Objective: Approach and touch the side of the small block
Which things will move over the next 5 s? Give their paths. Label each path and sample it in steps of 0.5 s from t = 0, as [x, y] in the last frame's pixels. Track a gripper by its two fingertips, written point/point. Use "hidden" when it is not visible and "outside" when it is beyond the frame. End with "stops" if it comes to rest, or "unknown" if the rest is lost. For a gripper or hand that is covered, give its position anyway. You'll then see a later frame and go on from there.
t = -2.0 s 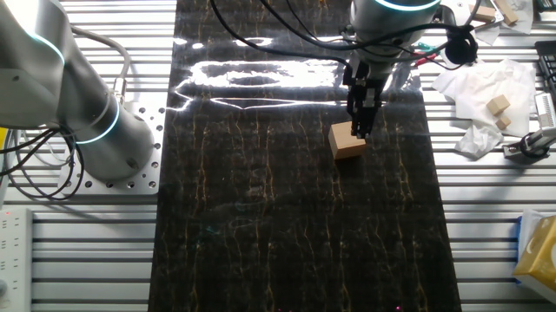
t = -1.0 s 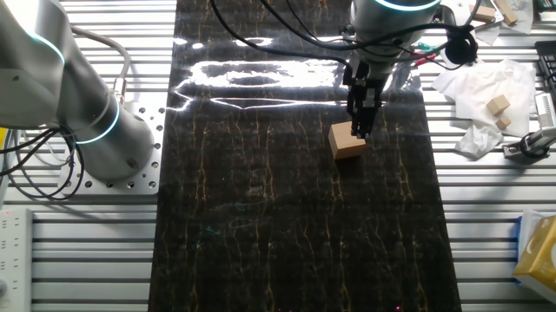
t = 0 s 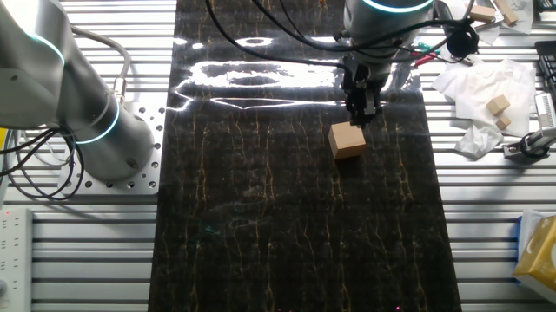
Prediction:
gripper: [350, 103]/[355, 123] [352, 113]/[353, 114] [353, 113]/[353, 113] [351, 105]/[354, 120] [352, 99]/[355, 124] [360, 101]/[359, 120] [368, 96]/[361, 126] [372, 87]/[361, 133] [374, 86]/[367, 135] [370, 90]/[372, 130] [364, 94]/[377, 127]

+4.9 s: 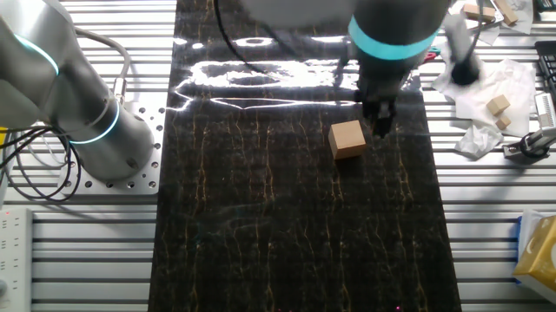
gripper: [365, 93]/[376, 128] [359, 96]/[381, 122] [357, 102]/[381, 116] [357, 104]/[382, 112] [351, 103]/[386, 108] [357, 104]/[382, 110] [363, 97]/[389, 112] [342, 84]/[369, 108] [361, 95]/[378, 114] [358, 92]/[373, 112] [359, 88]/[372, 111]

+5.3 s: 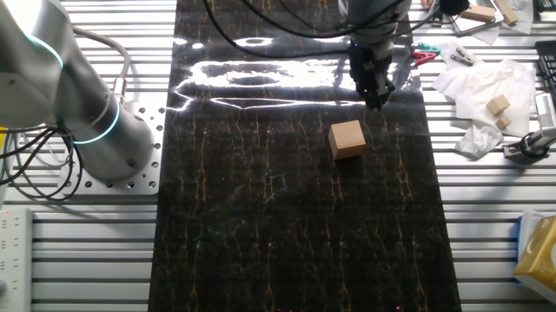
gripper: [361, 92]/[369, 107] [362, 92]/[369, 108] [362, 92]/[368, 108] [362, 92]/[366, 109] [363, 92]/[367, 109] [363, 94]/[367, 111] [361, 92]/[367, 117] [362, 95]/[368, 121] [364, 92]/[369, 127] [366, 93]/[368, 128] [370, 99]/[367, 135]

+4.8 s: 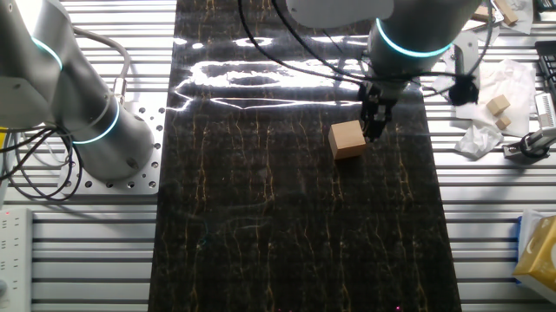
gripper: [368, 98]/[367, 134] [371, 101]/[365, 136] [372, 105]/[364, 140] [370, 104]/[367, 140] [367, 104]/[368, 139] [371, 104]/[375, 138] [373, 113]/[380, 146] [383, 118]/[392, 151] [388, 122]/[399, 154] [385, 127]/[396, 159] [384, 129]/[394, 161]

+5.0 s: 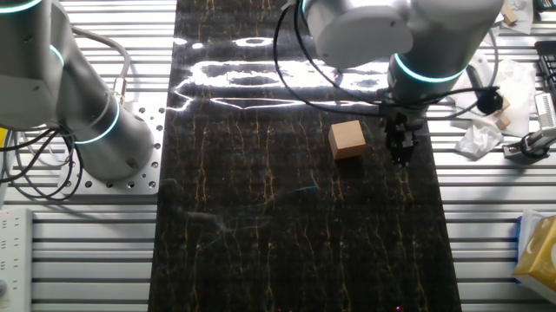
gripper: [384, 129]/[394, 161] [379, 130]/[389, 162] [373, 133]/[383, 164] [369, 134]/[379, 166] [365, 135]/[374, 167] [361, 135]/[370, 168] [355, 136]/[364, 169] [358, 135]/[368, 167] [372, 124]/[383, 157] [374, 110]/[382, 142] [367, 97]/[370, 124]

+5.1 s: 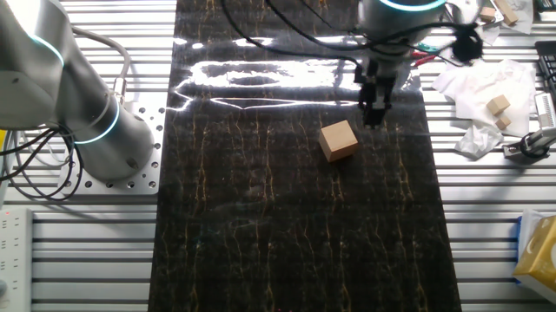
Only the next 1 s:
gripper: [362, 96]/[364, 122] [352, 99]/[351, 125] [346, 95]/[346, 121]

